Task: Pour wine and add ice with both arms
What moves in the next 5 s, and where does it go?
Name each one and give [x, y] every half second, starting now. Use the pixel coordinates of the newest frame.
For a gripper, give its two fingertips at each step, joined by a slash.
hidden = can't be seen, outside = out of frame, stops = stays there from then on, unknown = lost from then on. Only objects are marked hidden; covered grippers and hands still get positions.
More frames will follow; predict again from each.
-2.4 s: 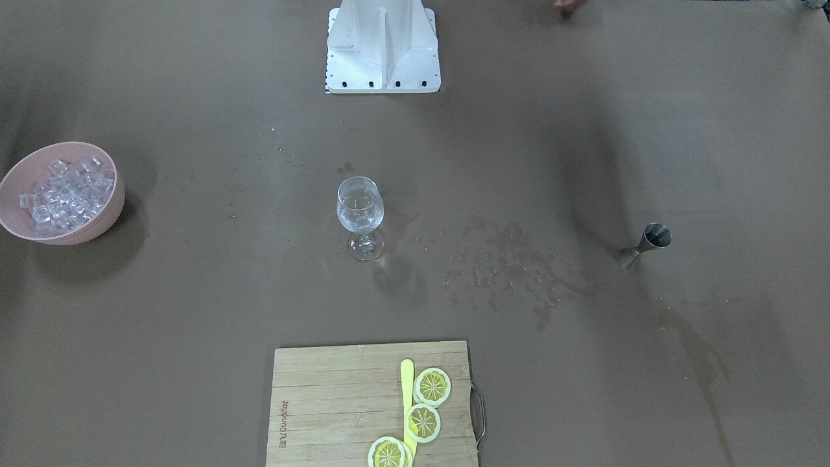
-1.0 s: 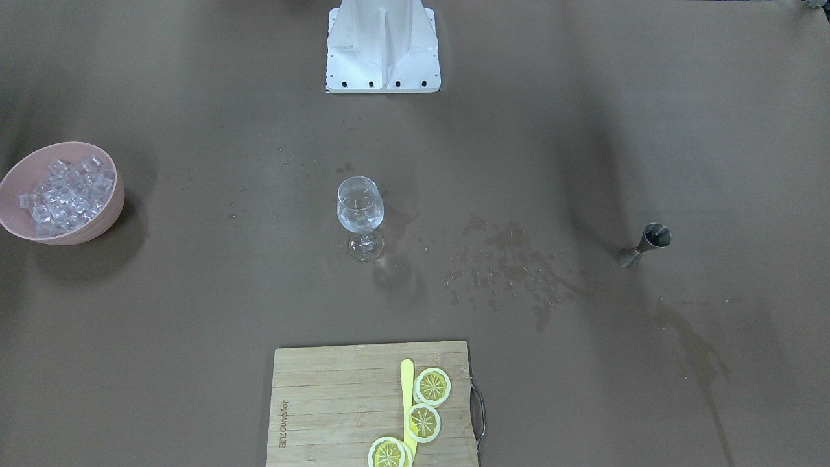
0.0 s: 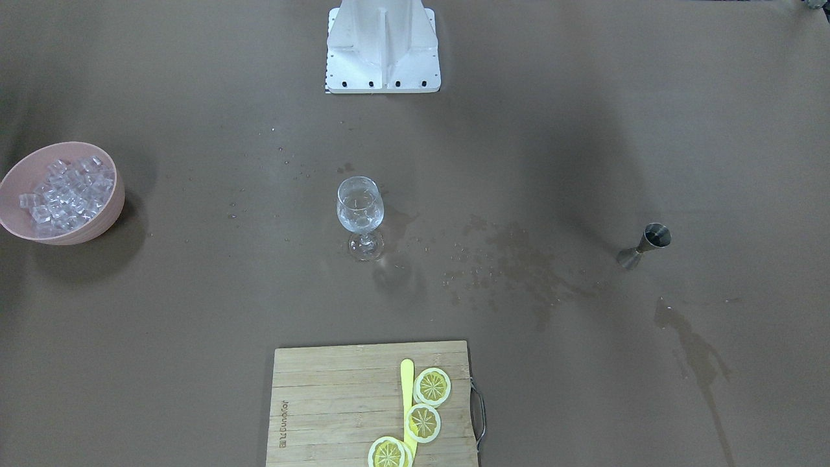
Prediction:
robot's left gripper: outside outside/[796, 142] [771, 150]/[729, 154] [713, 148]/[673, 156] [671, 151]/[632, 162] [639, 179]/[601, 192] [649, 192]/[610, 207] [643, 206]/[605, 221] [654, 221]/[616, 239] [659, 239]/[622, 259] [663, 243]/[628, 262]

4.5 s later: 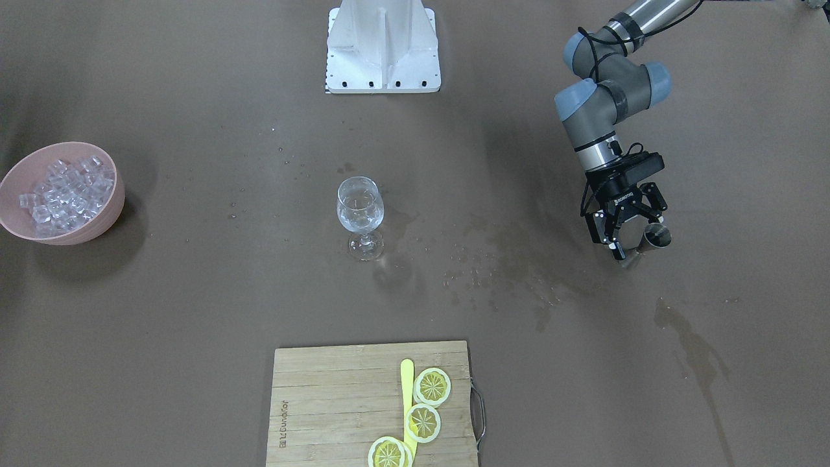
steel jigger: [645, 245] [646, 245] [647, 243] [652, 225] [631, 204] [563, 175] [506, 156] [454, 140] [406, 125] [393, 125] [390, 133]
robot's left gripper: [659, 239]/[622, 259] [663, 242]/[628, 262] [656, 253]/[643, 261] [662, 248]/[654, 253] [642, 216]/[631, 219] [551, 191]/[537, 191] [472, 173]/[459, 169] [432, 158]/[419, 155] [404, 140]/[391, 136] [396, 137]/[385, 133] [395, 140]/[384, 136]

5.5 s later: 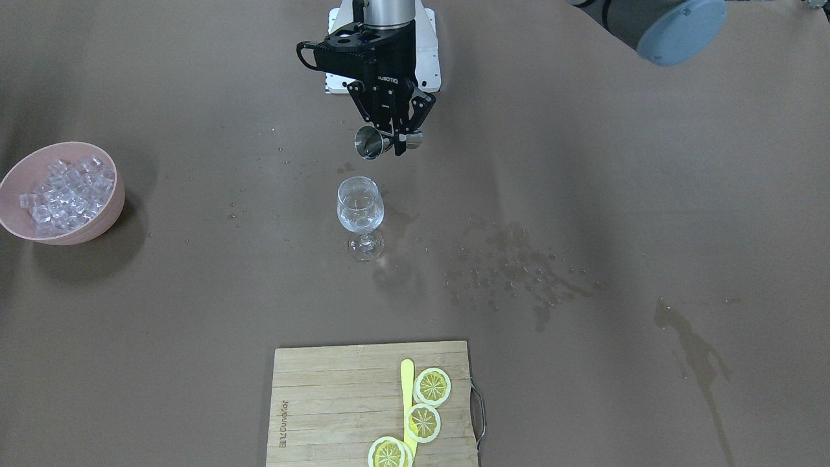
steel jigger: [386, 141] [391, 136] [395, 130] [397, 124] [398, 117] [401, 112] [411, 106] [424, 99] [426, 102] [443, 110] [498, 127]
robot's left gripper: [400, 154]/[389, 151] [407, 156]/[397, 153] [412, 144]/[402, 141] [416, 134]/[407, 132] [411, 128]/[401, 126] [416, 128]/[406, 127] [435, 110]/[426, 110] [446, 107]/[437, 107] [448, 115]/[437, 115] [449, 120]/[435, 120] [493, 145]/[478, 145]

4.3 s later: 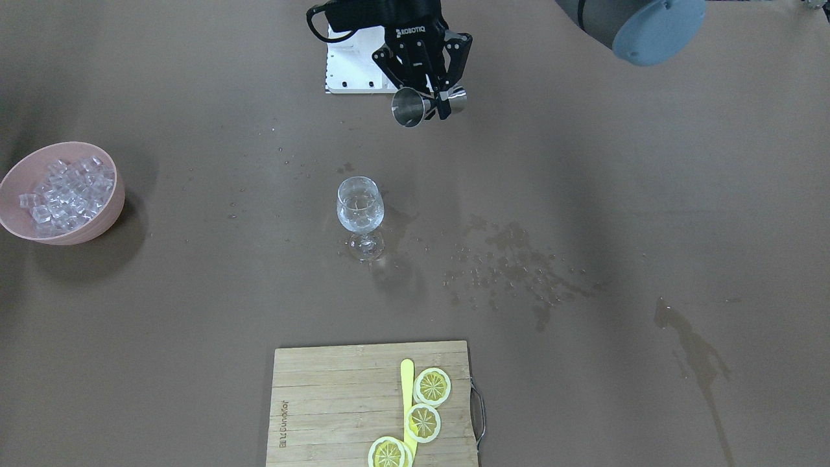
steel jigger: [427, 105] [482, 122] [535, 138] [565, 159] [596, 179] [616, 195] [603, 197] [590, 198] [578, 200] [575, 203] [573, 205]
robot's left gripper: [447, 119]/[434, 119] [477, 139]/[462, 138] [540, 157]/[525, 158] [601, 182]/[588, 184] [635, 207]/[625, 211] [610, 212]/[601, 216] [599, 207]/[590, 211] [585, 211]/[576, 215] [584, 213]/[574, 217] [590, 210]/[569, 220] [596, 199]/[561, 217]

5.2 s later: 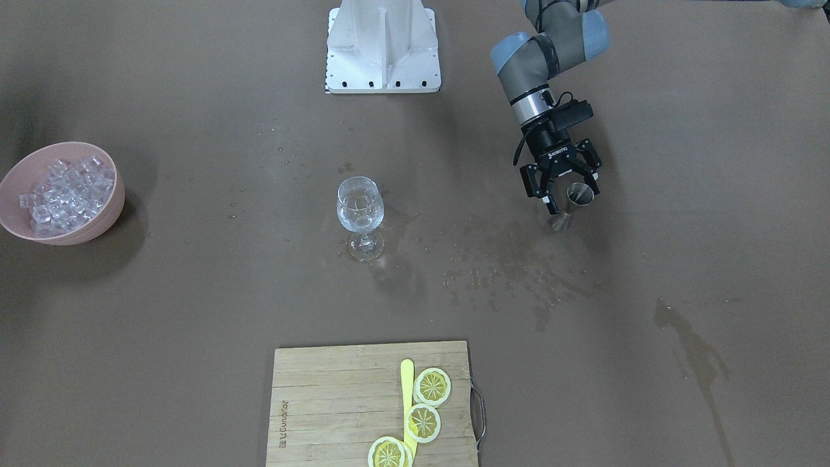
robot's left gripper: [595, 196]/[557, 214] [584, 159]/[544, 177] [574, 113]/[525, 131] [623, 123]/[563, 141] [718, 192]/[649, 197] [788, 234]/[719, 234] [795, 238]/[728, 238] stops
robot's right gripper: outside outside outside outside [10, 171]/outside [70, 184]/[11, 205] [84, 192]/[30, 216] [96, 185]/[50, 208] [96, 185]/[55, 206] [88, 191]/[64, 203] [75, 196]/[68, 200]

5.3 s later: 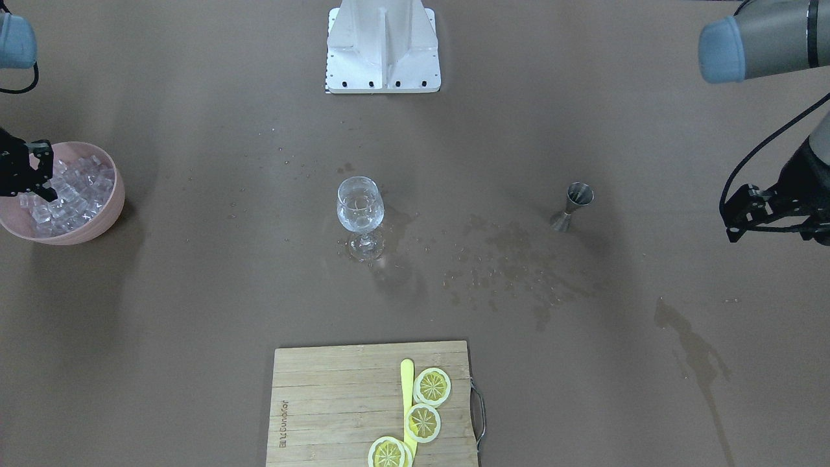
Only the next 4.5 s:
robot's right gripper: [55, 198]/[55, 198] [45, 197]/[45, 197] [71, 199]/[69, 200] [78, 183]/[40, 204] [79, 180]/[41, 202] [87, 182]/[51, 203] [84, 186]/[56, 202] [77, 191]/[64, 199] [59, 188]/[44, 196] [44, 186]/[28, 193]

